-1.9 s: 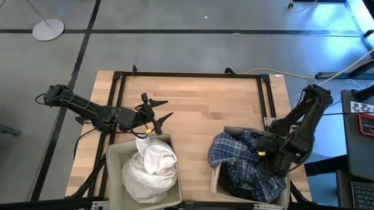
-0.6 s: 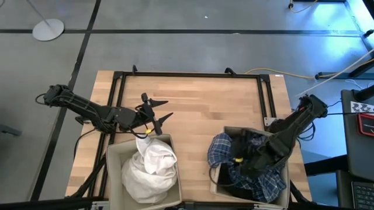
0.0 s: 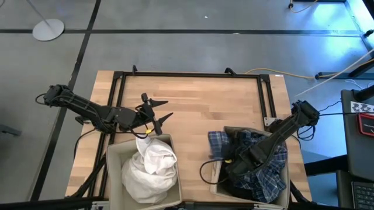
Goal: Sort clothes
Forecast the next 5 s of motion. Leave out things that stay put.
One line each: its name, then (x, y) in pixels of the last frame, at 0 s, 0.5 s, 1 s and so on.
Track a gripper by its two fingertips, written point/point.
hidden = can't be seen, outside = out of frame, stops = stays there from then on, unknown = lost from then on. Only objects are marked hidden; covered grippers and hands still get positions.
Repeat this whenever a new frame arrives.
white clothes: (150, 171) (150, 171) (150, 171) (150, 171) (150, 171) (150, 171) (150, 171) (149, 171) (146, 169) (145, 166) (145, 164)
beige fabric bin: (144, 174) (144, 174) (144, 174) (144, 174) (144, 174) (144, 174) (144, 174) (144, 174) (141, 172) (140, 169) (139, 167)
robot's left gripper: (168, 102)/(173, 113) (168, 102)/(173, 113) (168, 102)/(173, 113) (168, 102)/(173, 112) (171, 102)/(175, 113) (174, 131)/(174, 141) (152, 153)/(153, 159) (128, 166)/(129, 170) (111, 160)/(113, 162) (114, 151)/(115, 154) (125, 157)/(126, 159)
robot's right gripper: (226, 154)/(228, 144) (237, 153)/(237, 151) (238, 152)/(239, 151) (242, 157)/(244, 146) (237, 152)/(239, 140) (234, 148)/(236, 137) (231, 148)/(234, 137) stops

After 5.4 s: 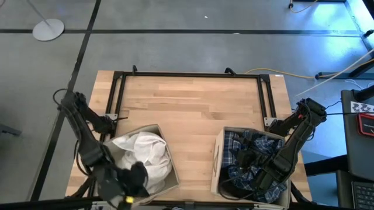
white clothes: (144, 162) (144, 159) (143, 155) (142, 152) (142, 152) (142, 152) (135, 159) (134, 161) stops
beige fabric bin: (138, 165) (138, 162) (137, 158) (136, 155) (136, 155) (136, 155) (128, 162) (126, 164) stops
robot's left gripper: (148, 197)/(148, 197) outside (126, 195)/(126, 195) (105, 202)/(105, 202) (151, 192)/(151, 192) (183, 154)/(183, 154) (165, 174)/(165, 174) (168, 180)/(168, 180) (197, 171)/(197, 171) (214, 186)/(214, 186) (220, 190)/(220, 190)
robot's right gripper: (229, 149)/(232, 138) (230, 150)/(232, 139) (229, 150)/(232, 140) (229, 151)/(231, 140) (229, 151)/(231, 140) (229, 151)/(231, 140) (229, 151)/(231, 140) (229, 151)/(231, 140) (233, 162)/(233, 149) (240, 169)/(240, 156) (240, 169)/(240, 155)

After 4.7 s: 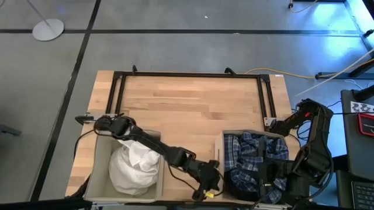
robot's left gripper: (218, 189)/(218, 189) (212, 189)/(212, 189) (202, 163)/(202, 163) (197, 132)/(197, 133) (179, 106)/(179, 106) (161, 100)/(161, 100) (153, 105)/(153, 105) (151, 106)/(151, 106) (151, 105)/(151, 106) (151, 108)/(152, 108) (150, 111)/(150, 111)
robot's right gripper: (240, 169)/(240, 155) (240, 170)/(240, 156) (234, 153)/(235, 141) (229, 116)/(229, 116) (223, 105)/(223, 105) (220, 99)/(220, 98) (223, 102)/(223, 101) (229, 105)/(229, 105) (232, 98)/(232, 97) (232, 99)/(232, 98) (232, 101)/(232, 101)

